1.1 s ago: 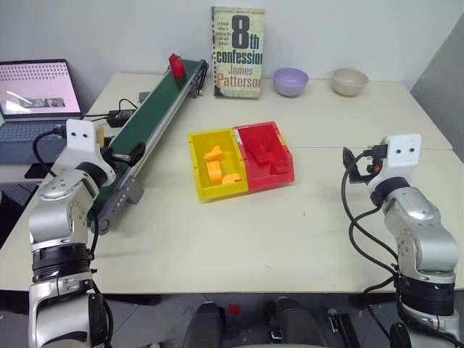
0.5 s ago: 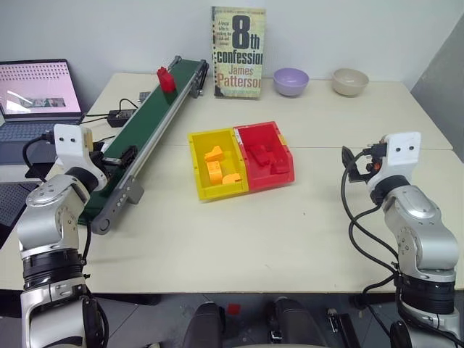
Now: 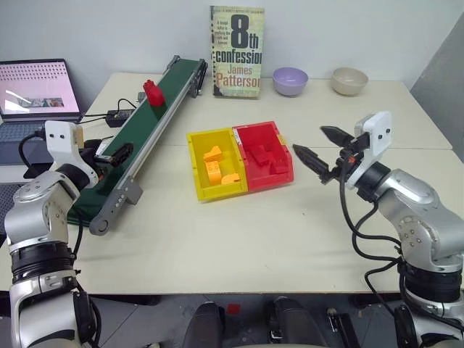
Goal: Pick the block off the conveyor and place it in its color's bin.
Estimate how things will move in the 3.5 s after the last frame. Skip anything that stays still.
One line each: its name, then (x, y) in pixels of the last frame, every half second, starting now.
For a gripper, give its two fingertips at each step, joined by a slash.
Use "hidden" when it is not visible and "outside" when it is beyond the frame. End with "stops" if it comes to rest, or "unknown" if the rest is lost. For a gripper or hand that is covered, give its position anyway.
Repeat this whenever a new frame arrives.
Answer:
red block: (154, 94) (141, 109) (125, 127) (105, 148) (110, 137) (152, 133) (210, 146) (269, 159)
left gripper: (102, 140)/(132, 144) (105, 130)/(134, 136) (106, 129)/(134, 135) (105, 138)/(130, 143) (119, 129)/(135, 132) (154, 115)/(168, 124) (200, 112)/(212, 128) (245, 109)/(256, 133)
right gripper: (293, 145)/(320, 128) (264, 177)/(281, 144) (258, 180)/(273, 144) (257, 173)/(274, 138) (264, 166)/(284, 134) (275, 167)/(299, 139) (285, 172)/(313, 147) (294, 177)/(327, 156)

